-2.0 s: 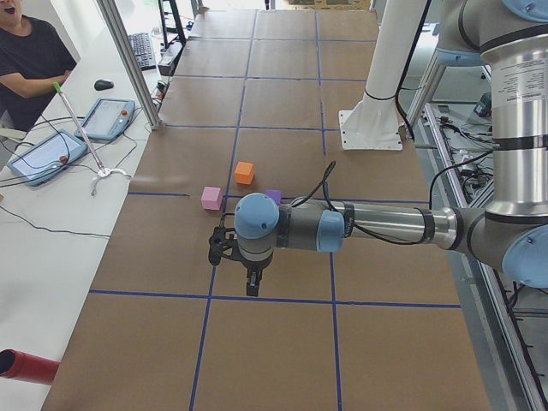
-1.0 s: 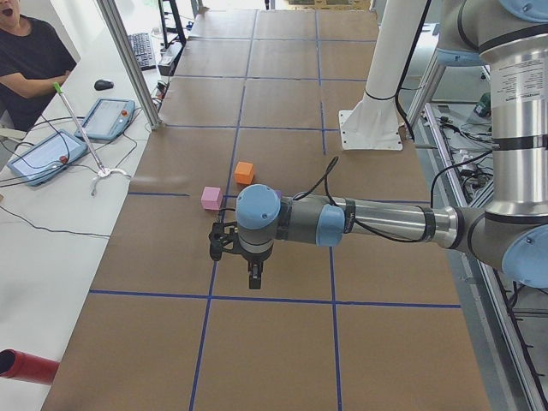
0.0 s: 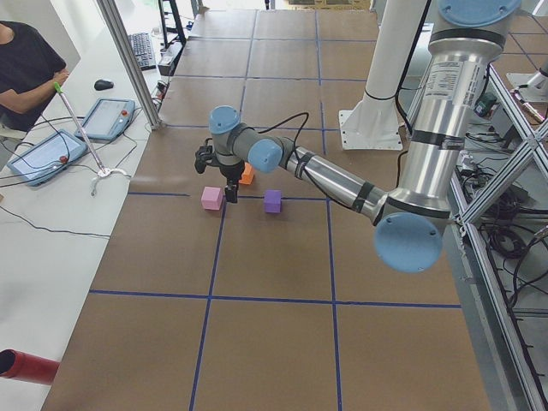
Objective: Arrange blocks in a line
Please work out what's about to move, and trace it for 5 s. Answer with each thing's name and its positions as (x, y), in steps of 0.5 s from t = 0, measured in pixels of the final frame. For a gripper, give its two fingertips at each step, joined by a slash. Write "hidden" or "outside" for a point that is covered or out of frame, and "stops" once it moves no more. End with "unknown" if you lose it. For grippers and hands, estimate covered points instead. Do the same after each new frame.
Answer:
black robot gripper: (231, 202)/(233, 193) (234, 193)/(235, 185) (236, 185)/(238, 177) (239, 176)/(241, 169) (241, 178)/(243, 170) (242, 179)/(243, 171) (242, 179)/(244, 171) (242, 180)/(244, 171) (241, 176)/(242, 168) (238, 177)/(240, 169) (236, 183)/(238, 174)

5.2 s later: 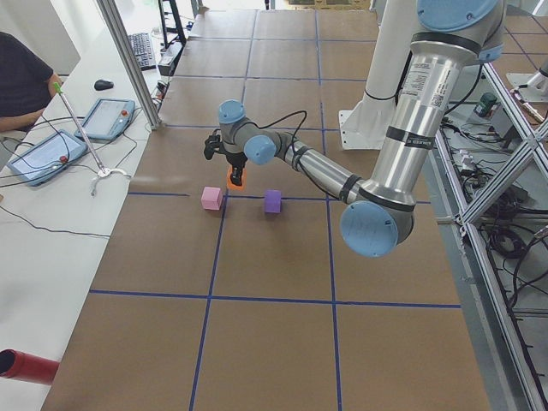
orange block: (236, 179) (237, 187) (238, 194) (239, 200) stops
black robot gripper: (235, 185)/(237, 176) (236, 193)/(238, 184) (237, 200)/(238, 192) (237, 206)/(239, 197) (238, 206)/(240, 198) (238, 208)/(240, 198) (239, 209)/(241, 198) (238, 206)/(241, 195) (233, 207)/(236, 197) (225, 212)/(228, 202) (223, 227)/(226, 216)

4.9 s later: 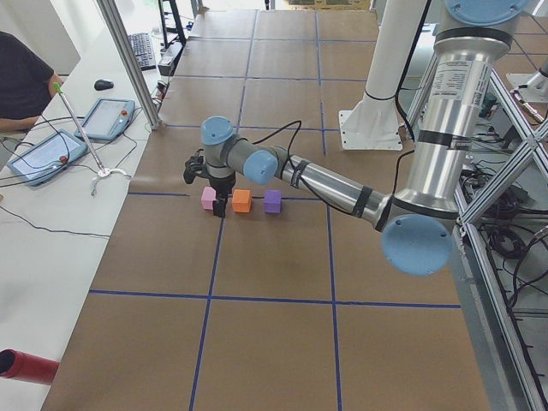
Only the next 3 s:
black robot gripper: (218, 216)/(222, 205) (238, 268)/(241, 255) (241, 280)/(245, 266) (243, 288)/(246, 274) (245, 296)/(248, 282) (242, 302)/(245, 288) (238, 308)/(242, 294)

